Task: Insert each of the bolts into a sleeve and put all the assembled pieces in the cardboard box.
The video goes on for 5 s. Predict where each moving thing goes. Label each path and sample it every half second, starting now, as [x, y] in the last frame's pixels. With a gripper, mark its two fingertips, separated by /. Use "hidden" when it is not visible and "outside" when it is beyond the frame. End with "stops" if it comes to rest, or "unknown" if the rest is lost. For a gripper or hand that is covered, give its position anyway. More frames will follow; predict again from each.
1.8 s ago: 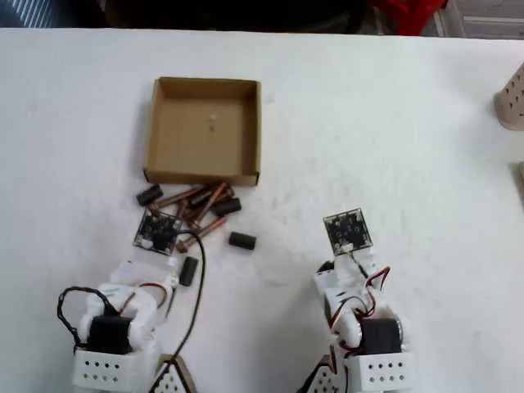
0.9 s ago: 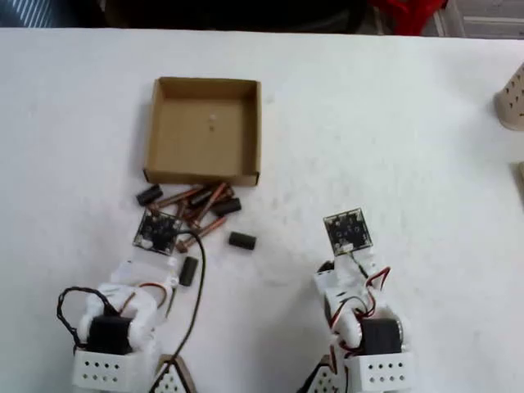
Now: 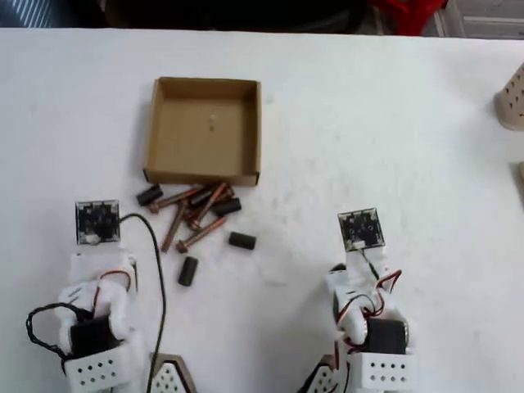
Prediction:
left gripper: [105, 257]/[113, 257] [91, 244]/[105, 235] [72, 228]/[91, 224] [71, 236]/[94, 231] [72, 239]/[96, 233] [72, 238]/[96, 232] [72, 237]/[97, 231] stops
right gripper: [337, 268]/[344, 265] [341, 277]/[348, 273] [342, 279]/[349, 275] [336, 277]/[347, 269] [305, 268]/[317, 254] [268, 258]/[281, 238] [238, 250]/[251, 224] [239, 251]/[249, 225] [239, 250]/[245, 231] [238, 247]/[243, 233] [256, 224]/[265, 213]

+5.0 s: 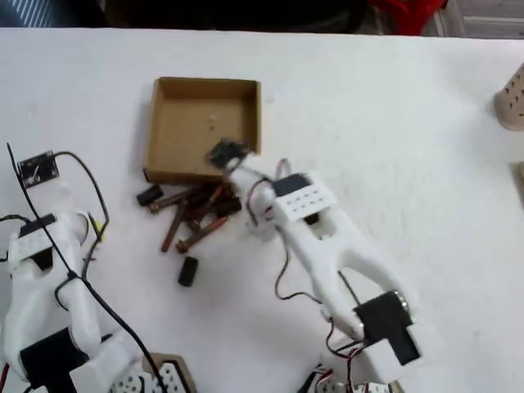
black sleeve: hidden hidden hidden hidden hidden hidden hidden hidden [256, 205] [242, 202] [235, 199]
copper bolt: [174, 226] [174, 226] [174, 226] [174, 225] [171, 224] [172, 224] [170, 223] [169, 222] [168, 221] [168, 221] [163, 211]
left gripper: [75, 236]/[99, 228] [109, 226]/[132, 225] [143, 216]/[166, 221] [169, 209]/[192, 218] [168, 208]/[189, 216] [170, 209]/[189, 217] [170, 209]/[186, 216] [170, 208]/[183, 214] [169, 208]/[180, 212] [169, 208]/[180, 212] [163, 196]/[174, 200]
right gripper: [256, 224]/[265, 213] [274, 218]/[285, 208] [292, 211]/[304, 204] [306, 205]/[320, 200] [306, 205]/[320, 200] [303, 206]/[316, 200] [284, 207]/[298, 201] [266, 208]/[280, 202] [248, 208]/[262, 201] [233, 203]/[247, 194] [226, 201]/[241, 192]

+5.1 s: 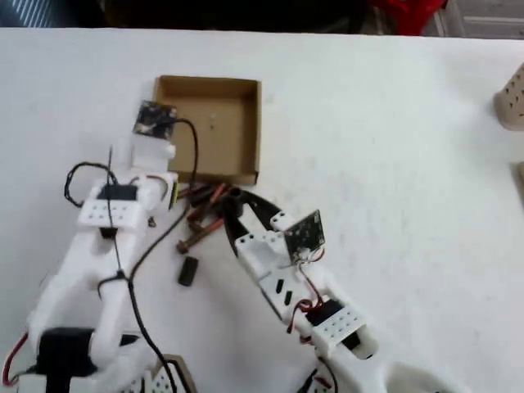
copper bolt: [157, 201] [176, 172] [211, 171] [213, 164] [226, 159] [227, 159] [225, 171] [232, 173] [236, 173] [236, 178] [236, 187]
left gripper: [156, 185]/[168, 188] [174, 160]/[186, 164] [208, 165]/[225, 164] [210, 158]/[229, 157] [224, 151]/[243, 151] [225, 150]/[244, 151] [225, 158]/[243, 160] [232, 160]/[248, 162] [235, 160]/[250, 162] [232, 163]/[254, 170] [226, 172]/[265, 189]

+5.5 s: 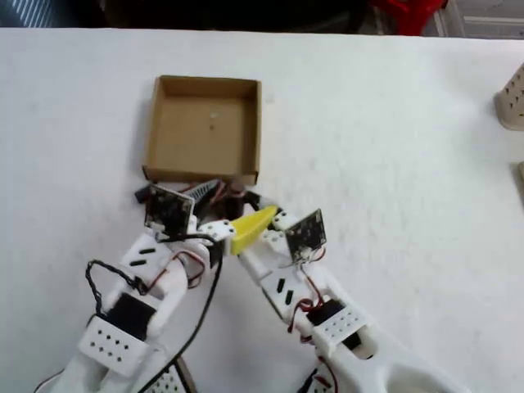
black sleeve: [236, 200] [236, 200] [237, 204] [246, 219] [265, 222] [288, 211] hidden hidden hidden hidden hidden
copper bolt: [236, 197] [236, 197] [237, 203] [248, 223] [268, 230] [292, 224] [285, 174] [264, 145] hidden hidden hidden
left gripper: [220, 181]/[277, 208] [184, 154]/[245, 158] [135, 166]/[162, 162] [121, 201]/[131, 198] [129, 233]/[140, 231] [135, 254]/[146, 254] [137, 261]/[149, 261] stops
right gripper: [228, 201]/[243, 192] [228, 201]/[243, 192] [229, 205]/[244, 196] [238, 222]/[253, 214] [257, 226]/[272, 219] [281, 216]/[296, 210] [275, 167]/[289, 162] [254, 138]/[268, 133] [232, 142]/[245, 135] [209, 152]/[222, 144] [191, 160]/[204, 150]

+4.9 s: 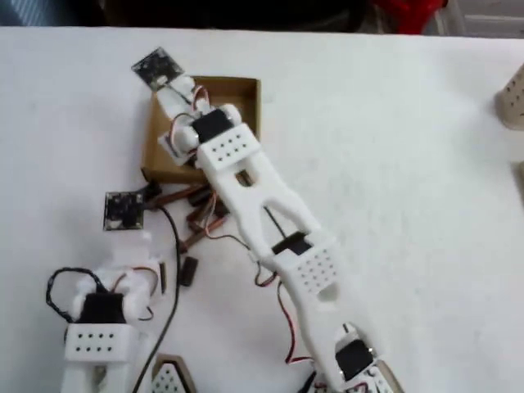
right gripper: [192, 160]/[204, 151] [188, 164]/[205, 149] [190, 180]/[211, 159] [208, 217]/[221, 192] [215, 218]/[223, 193] [220, 219]/[226, 194] [223, 219]/[228, 196] [222, 217]/[228, 196] [225, 215]/[230, 199] [239, 226]/[245, 212] [277, 238]/[286, 227]

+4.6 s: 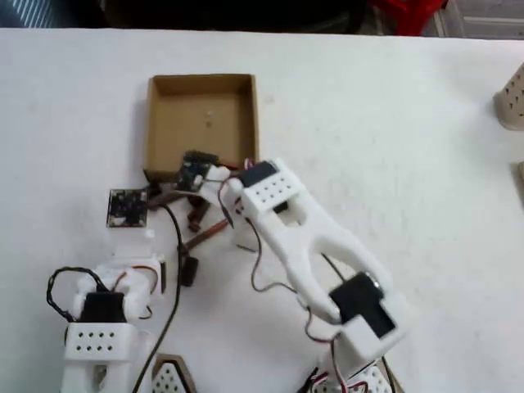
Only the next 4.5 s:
left gripper: [141, 262]/[152, 262] [140, 261]/[151, 261] [168, 250]/[190, 250] [192, 239]/[219, 236] [200, 234]/[227, 225] [199, 238]/[224, 228] [199, 237]/[224, 227] [200, 235]/[223, 224] [199, 230]/[215, 224] [212, 229]/[223, 227]
right gripper: [242, 228]/[249, 215] [286, 241]/[296, 230] [297, 237]/[309, 229] [304, 234]/[317, 228] stops

